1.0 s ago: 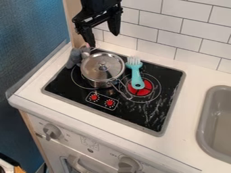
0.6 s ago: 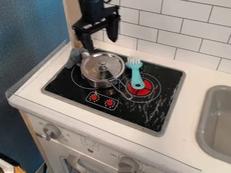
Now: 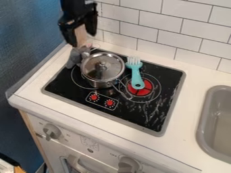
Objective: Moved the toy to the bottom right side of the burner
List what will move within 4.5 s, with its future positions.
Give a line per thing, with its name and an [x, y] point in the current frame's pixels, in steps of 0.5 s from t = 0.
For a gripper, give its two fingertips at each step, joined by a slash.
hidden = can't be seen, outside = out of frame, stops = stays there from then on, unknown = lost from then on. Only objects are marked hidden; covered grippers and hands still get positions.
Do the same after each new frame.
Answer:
gray plush mouse toy: [79, 56] [79, 56] [80, 55] [79, 53] [78, 52] [93, 46] [123, 75] [137, 103] [139, 113] [140, 114]
black robot gripper: [74, 47]/[93, 36] [70, 57]/[88, 47] [74, 59]/[88, 50] [75, 57]/[86, 50] [75, 56]/[84, 48] [89, 49]/[99, 42] [115, 78]/[128, 71] [128, 105]/[143, 100] [129, 113]/[147, 107] [127, 110]/[154, 103]

